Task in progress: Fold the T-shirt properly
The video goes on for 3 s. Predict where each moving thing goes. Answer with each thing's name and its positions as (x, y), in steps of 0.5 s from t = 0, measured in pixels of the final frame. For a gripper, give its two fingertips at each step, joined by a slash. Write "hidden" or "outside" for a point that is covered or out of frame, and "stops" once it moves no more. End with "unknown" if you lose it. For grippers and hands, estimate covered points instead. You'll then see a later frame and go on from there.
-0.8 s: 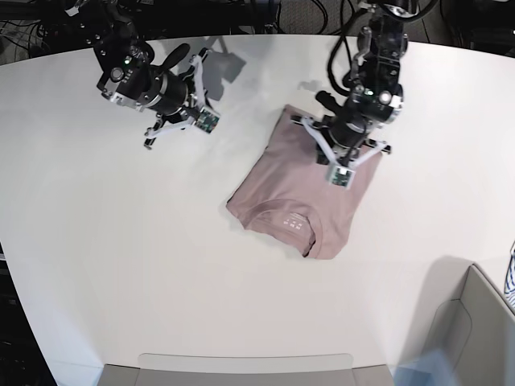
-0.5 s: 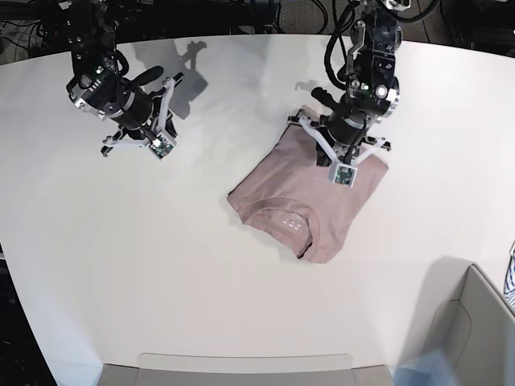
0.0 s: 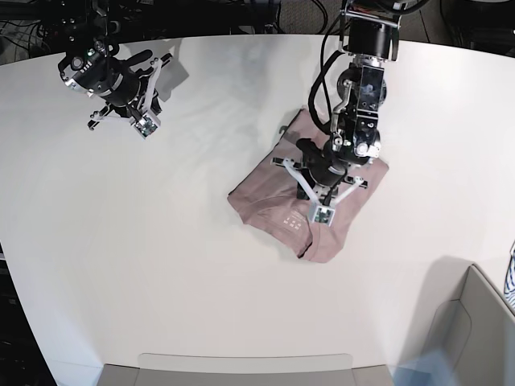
pink folded T-shirt: (308, 187) (340, 192) (371, 197) (402, 202) stops
robot's left gripper: (299, 188)/(299, 188) (358, 195)/(358, 195) (393, 210)/(392, 210) (394, 138)/(393, 137) (399, 11)/(398, 10) outside outside
robot's right gripper: (154, 113)/(154, 113) (154, 112)/(154, 112) (154, 113)/(154, 113) (166, 64)/(166, 65) outside outside outside

